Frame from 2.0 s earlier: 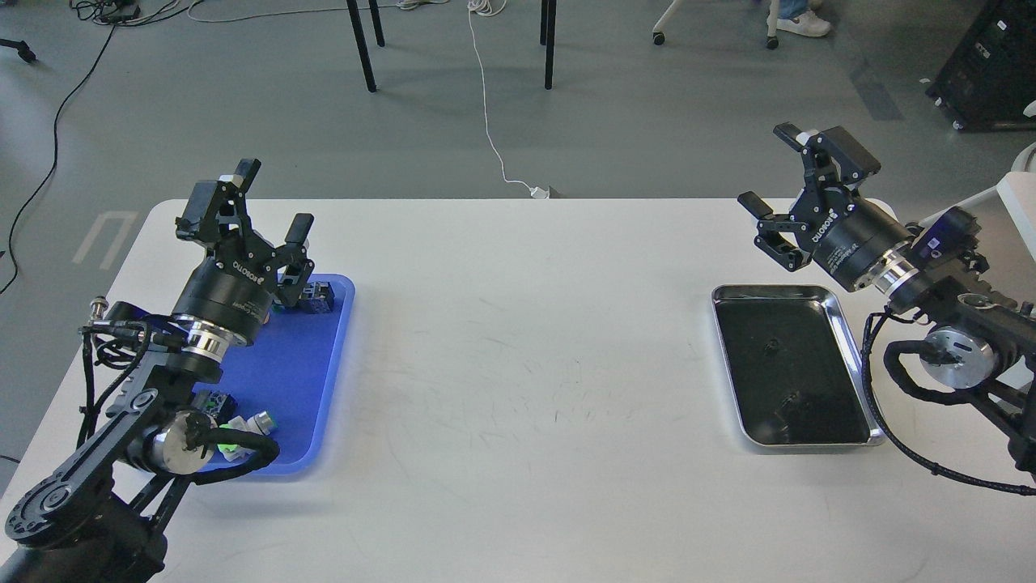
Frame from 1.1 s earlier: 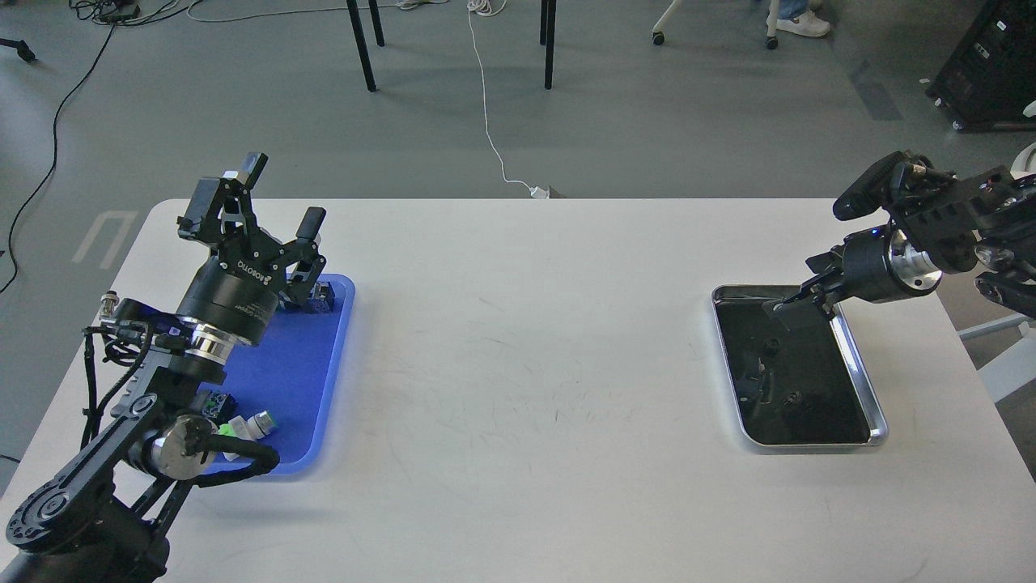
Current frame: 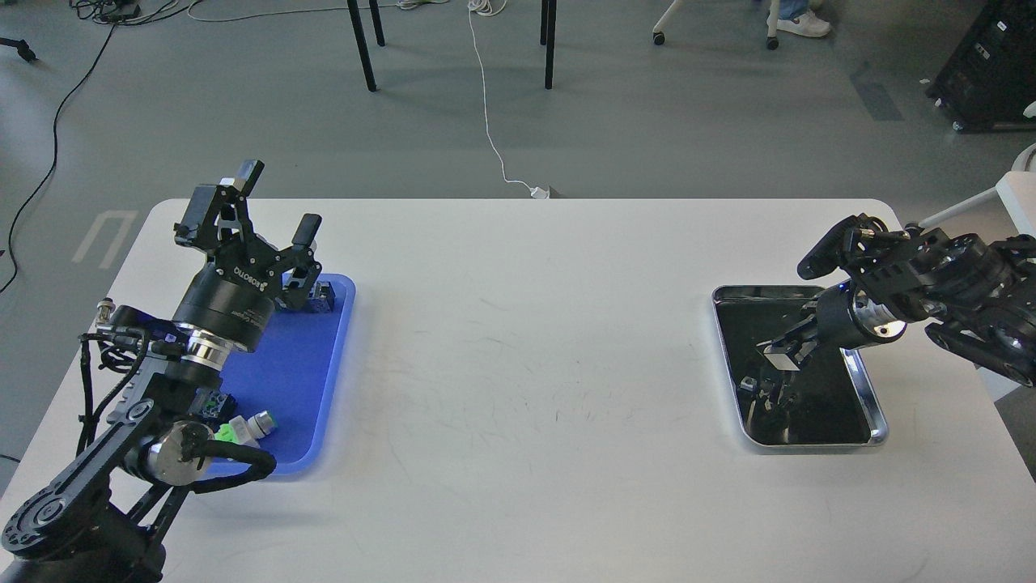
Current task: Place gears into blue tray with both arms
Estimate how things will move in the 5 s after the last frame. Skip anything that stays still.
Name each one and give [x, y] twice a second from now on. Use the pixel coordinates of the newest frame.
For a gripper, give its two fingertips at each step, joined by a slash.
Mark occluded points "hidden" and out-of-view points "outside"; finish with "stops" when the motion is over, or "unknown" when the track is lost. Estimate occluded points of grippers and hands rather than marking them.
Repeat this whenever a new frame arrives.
small black gear: [771, 345] [771, 345] [757, 334] [670, 299] [538, 346] [507, 394] hidden [524, 389] stops
robot's left gripper: [254, 166]/[312, 215] [254, 168]/[311, 216] [255, 168]/[312, 216] [254, 167]/[311, 216] [241, 162]/[302, 210] [240, 168]/[300, 216] [240, 177]/[300, 224] [235, 177]/[295, 225] [307, 192]/[344, 240] [535, 352]/[498, 331] [541, 390]/[513, 344]
robot's right gripper: [764, 351]/[786, 327] [768, 358]/[785, 338] [771, 351]/[778, 343] [671, 293]/[678, 285] [538, 354]/[543, 343] [508, 404]/[512, 390] [524, 406]/[536, 368] [499, 295]/[538, 262] [719, 182]/[716, 225] [862, 201]/[811, 250] [860, 209]/[810, 257]

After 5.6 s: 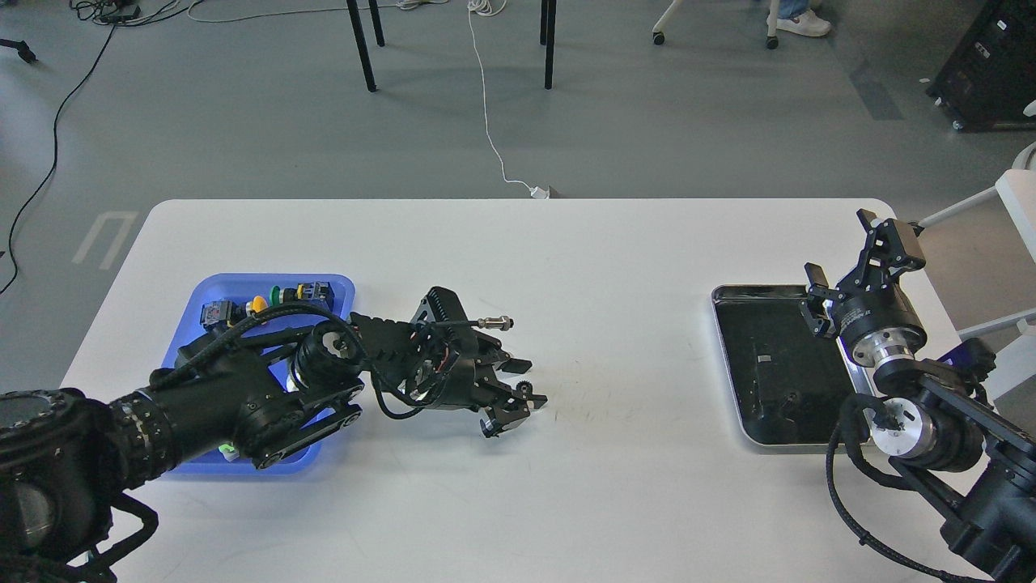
small black gear: [524, 389] [528, 389] [420, 324] [294, 338] [240, 347] hidden [236, 368] hidden hidden hidden hidden
robot's left gripper: [543, 400]/[530, 372] [540, 392]/[537, 385] [429, 330]/[424, 321] [278, 354]/[272, 345] [251, 363]/[241, 351] [266, 373]/[231, 330] [433, 233]/[397, 220] [345, 169]/[376, 216] [311, 203]/[351, 251] stops
robot's right gripper: [863, 211]/[813, 260] [863, 211]/[813, 260] [863, 211]/[813, 259] [858, 213]/[808, 261] [861, 207]/[811, 255] [861, 206]/[811, 255] [858, 208]/[808, 256] [845, 194]/[795, 245] [777, 263]/[813, 278] [807, 384]/[846, 344] [774, 401]/[798, 371]

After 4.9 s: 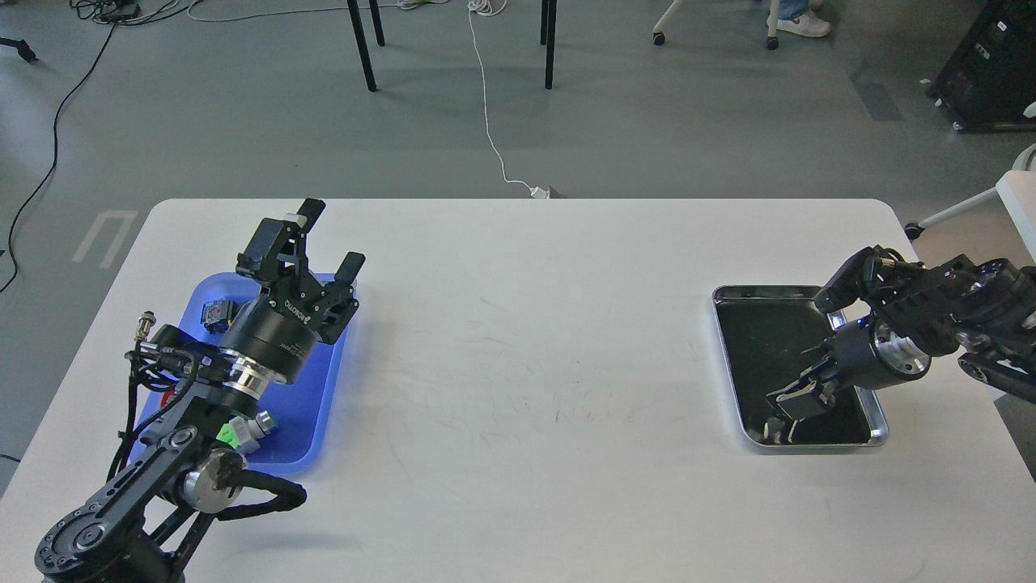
small black gear: hidden hidden [787, 397] [716, 335] [600, 334] [541, 373] [536, 384] hidden [531, 385] stops
robot's left gripper: [315, 205]/[356, 254] [316, 205]/[357, 254] [319, 207]/[359, 256] [319, 206]/[359, 255] [320, 211]/[361, 260] [319, 212]/[359, 261] [317, 216]/[357, 265] [315, 212]/[356, 261] [332, 206]/[368, 254] [549, 353]/[512, 323] [548, 394]/[528, 349]
robot's right gripper: [775, 400]/[803, 366] [781, 409]/[799, 385] [789, 404]/[794, 397] [749, 333]/[755, 325] [590, 330]/[595, 322] [537, 381]/[541, 372] [526, 394]/[540, 364] [528, 354]/[560, 312] [673, 190]/[686, 229] [833, 187]/[784, 240] [865, 198]/[815, 250]

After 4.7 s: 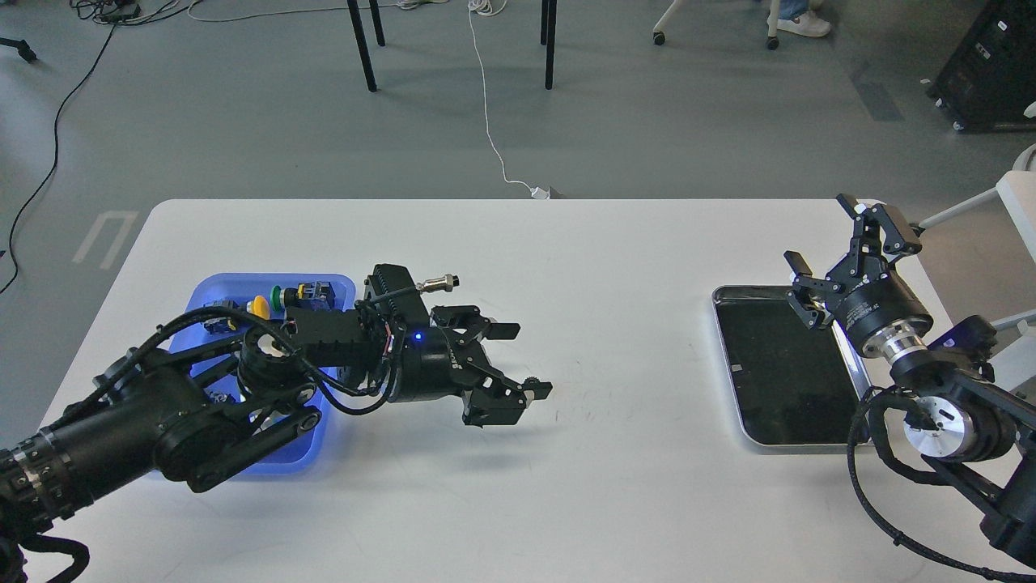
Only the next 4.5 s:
small black gear: [531, 385] [531, 385] [531, 385] [523, 358] [415, 334] [290, 340] [270, 351] [278, 357] stops
robot's left gripper: [548, 389]/[519, 337] [550, 402]/[535, 360] [542, 395]/[535, 378] [548, 383]/[545, 374] [410, 331]/[406, 321] [288, 352]/[282, 343] [283, 361]/[275, 350] [297, 371]/[270, 336] [323, 296]/[284, 257] [390, 185]/[381, 216]
robot's right gripper: [844, 196]/[794, 248] [873, 198]/[823, 250] [883, 199]/[832, 251] [882, 200]/[831, 251] [876, 200]/[826, 251] [873, 202]/[822, 253] [871, 203]/[821, 254] [873, 201]/[822, 253] [873, 203]/[823, 254] [863, 211]/[815, 263]

